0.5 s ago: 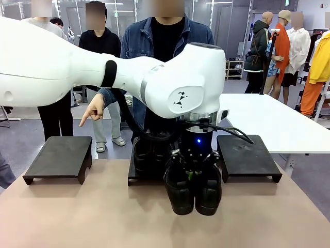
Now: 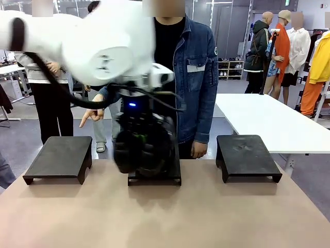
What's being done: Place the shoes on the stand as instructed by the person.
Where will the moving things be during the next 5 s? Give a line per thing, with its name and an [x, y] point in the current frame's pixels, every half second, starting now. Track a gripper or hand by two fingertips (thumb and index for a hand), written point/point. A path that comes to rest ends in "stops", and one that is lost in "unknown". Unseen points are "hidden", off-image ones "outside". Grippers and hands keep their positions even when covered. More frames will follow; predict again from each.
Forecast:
black leather shoe: [129, 147] [101, 145] [73, 144] [45, 142] [47, 143] [47, 146] [46, 150] stops
black leather shoe: [156, 147] [126, 146] [97, 144] [67, 142] [68, 144] [67, 147] [67, 150] stops
hand of person in denim jacket on the left: [100, 116]/[80, 127] [101, 116]/[82, 125] [101, 116]/[84, 122] [102, 116]/[86, 119] [104, 119]/[93, 130] [118, 132]/[111, 139] [131, 145]/[128, 148] [132, 146]/[129, 150] [132, 148]/[130, 151] [133, 149]/[131, 152] [134, 149]/[131, 154]
robot's left gripper: [144, 142]/[142, 142] [84, 134]/[82, 134] [57, 134]/[55, 134] [53, 142]/[52, 141] [54, 144]/[52, 144] [52, 148]/[50, 148] [55, 150]/[50, 150] [61, 145]/[44, 144] [62, 142]/[40, 141] stops

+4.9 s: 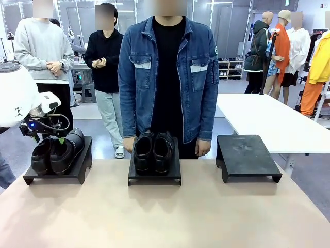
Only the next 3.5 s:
hand of person in denim jacket on the right: [196, 153]/[199, 157] [197, 153]/[200, 156] [198, 153]/[201, 156] [200, 152]/[202, 156] [201, 153]/[203, 156] [205, 153]/[207, 157] [196, 153]/[199, 156] [188, 152]/[190, 156]
robot's left gripper: [61, 142]/[39, 140] [61, 142]/[39, 140] [49, 131]/[27, 132] [6, 120]/outside outside outside outside outside

